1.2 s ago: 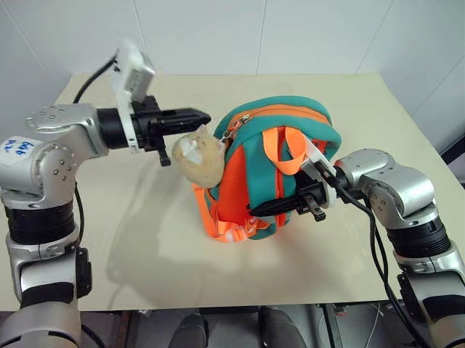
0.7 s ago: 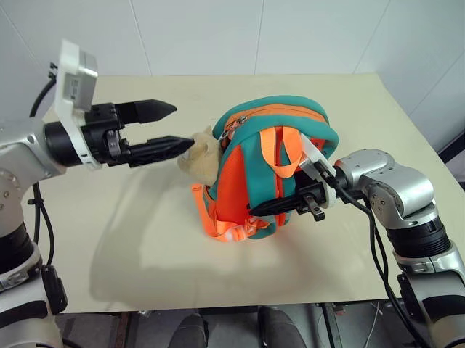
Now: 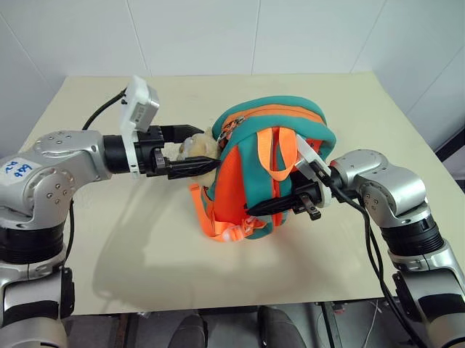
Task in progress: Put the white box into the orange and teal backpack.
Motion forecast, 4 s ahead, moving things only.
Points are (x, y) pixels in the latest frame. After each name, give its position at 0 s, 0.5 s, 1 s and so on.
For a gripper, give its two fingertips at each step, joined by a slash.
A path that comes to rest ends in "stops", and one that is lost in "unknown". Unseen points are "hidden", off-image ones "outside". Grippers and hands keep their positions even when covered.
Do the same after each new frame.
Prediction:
orange and teal backpack: (264, 165) (263, 166) (259, 168) (256, 167) (254, 166) (251, 165) (253, 169) (257, 171) (259, 171)
beige plush keychain: (201, 157) (200, 157) (178, 143) (170, 167) (173, 186) (175, 204) (179, 196) (181, 193) (183, 191)
left gripper: (221, 162)/(205, 132) (214, 159)/(202, 138) (189, 144)/(177, 123) (180, 169)/(169, 149) (181, 187)/(172, 168) (182, 205)/(175, 187) (169, 197)/(160, 175) (151, 194)/(141, 168) (139, 196)/(127, 170)
right gripper: (246, 212)/(246, 206) (245, 213)/(244, 207) (247, 216)/(246, 210) (245, 216)/(245, 210) (244, 215)/(244, 210) (243, 215)/(242, 209) (250, 218)/(249, 202) (262, 220)/(262, 191) (273, 220)/(270, 188)

